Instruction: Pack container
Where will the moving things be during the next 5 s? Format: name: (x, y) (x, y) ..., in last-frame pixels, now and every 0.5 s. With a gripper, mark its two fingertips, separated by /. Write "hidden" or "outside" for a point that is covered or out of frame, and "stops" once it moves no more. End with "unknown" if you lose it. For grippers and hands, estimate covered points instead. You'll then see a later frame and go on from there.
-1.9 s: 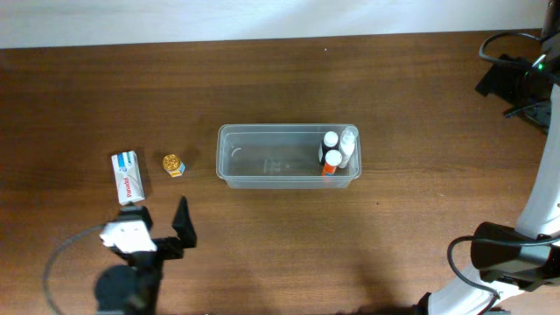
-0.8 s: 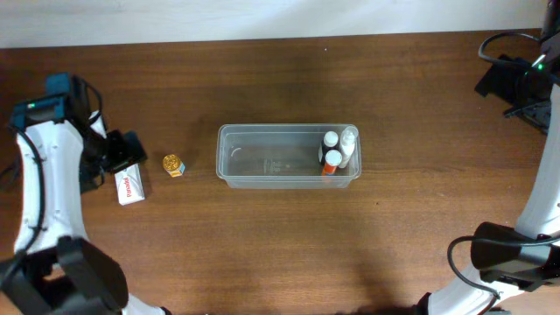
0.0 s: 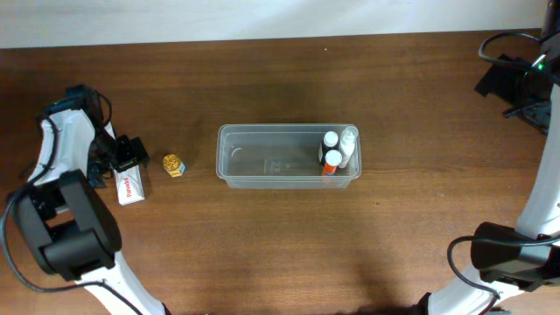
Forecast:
white Panadol box: (128, 178) (128, 177) (129, 176) (154, 162) (196, 139) (232, 123) (248, 139) (262, 153) (269, 159) stops
robot's left gripper: (109, 187)/(147, 169) (126, 189)/(148, 178) (129, 187)/(146, 179) (118, 169)/(134, 162) (157, 125)/(174, 125) (232, 120)/(245, 133) (250, 132)/(256, 148) (258, 143)/(260, 159) (265, 149)/(266, 165) (266, 153)/(265, 168) (267, 153)/(266, 169)

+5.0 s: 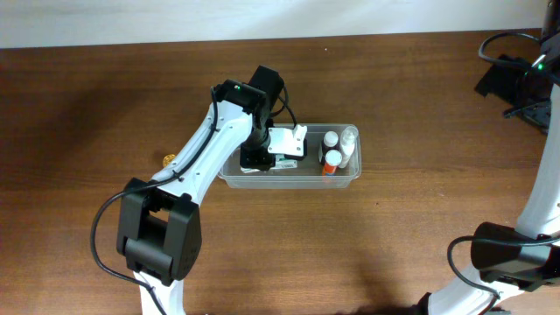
robot's left gripper: (267, 153)/(266, 169) (268, 152)/(268, 167) (268, 162)/(268, 176) (269, 161)/(269, 175) (272, 161)/(272, 175) (275, 161)/(274, 175) (275, 160)/(274, 177) (276, 159)/(275, 176) (276, 158)/(275, 174) (278, 146)/(277, 162) (270, 107)/(273, 129)

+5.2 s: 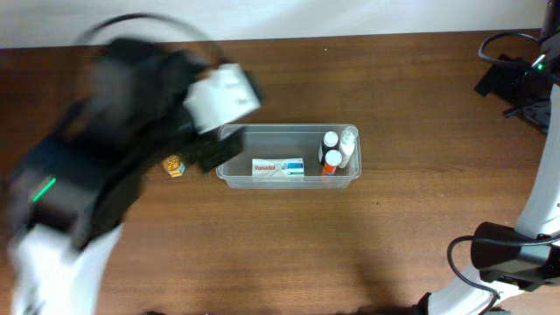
robot's left gripper: (211, 71)/(244, 127) (80, 133)/(141, 130) (136, 143)/(179, 143) (146, 153)/(186, 153) (159, 163)/(196, 166) (161, 164)/(194, 170) (161, 160)/(193, 168) (161, 164)/(195, 173) (167, 163)/(190, 170) (171, 164)/(184, 168) (171, 165)/(184, 167)

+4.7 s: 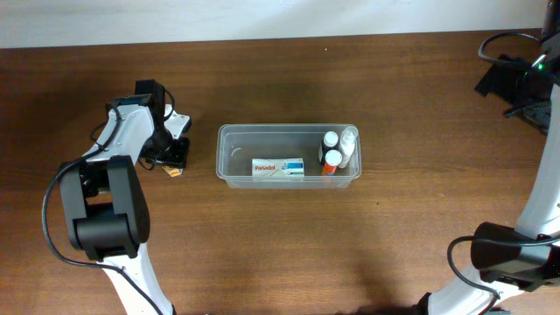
small gold-lidded jar: (173, 165) (174, 166) (174, 168) (174, 170) (170, 161) (171, 136) (196, 133) (227, 136) (236, 139) hidden hidden
robot's left gripper: (171, 165)/(184, 167) (170, 166)/(184, 166) (170, 174)/(186, 171) (170, 177)/(185, 174) (167, 172)/(182, 169) (163, 137)/(179, 136) (203, 133)/(218, 137) (230, 136)/(243, 143) (234, 137)/(245, 146) (242, 143)/(250, 153) (247, 148)/(254, 160)

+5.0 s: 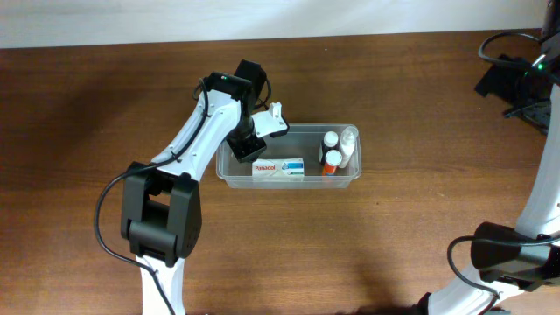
robot's left gripper: (247, 148)/(254, 160) (241, 147)/(248, 159) (241, 148)/(248, 160) (242, 147)/(248, 160) (245, 149)/(250, 161) (245, 155)/(250, 167) (243, 152)/(248, 164) (242, 151)/(248, 163) (241, 155)/(247, 167) (245, 156)/(251, 168) (247, 161)/(252, 173)

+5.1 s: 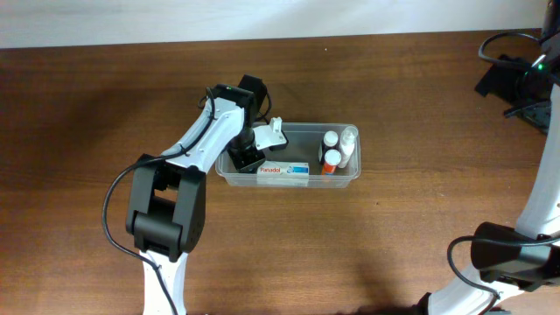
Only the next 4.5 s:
robot's left gripper: (247, 161)/(253, 173) (249, 156)/(255, 168) (246, 155)/(252, 167) (246, 155)/(252, 167) (246, 156)/(252, 167) (245, 158)/(251, 171) (245, 157)/(252, 171) (244, 149)/(252, 163) (238, 126)/(258, 158) (205, 92)/(243, 124)

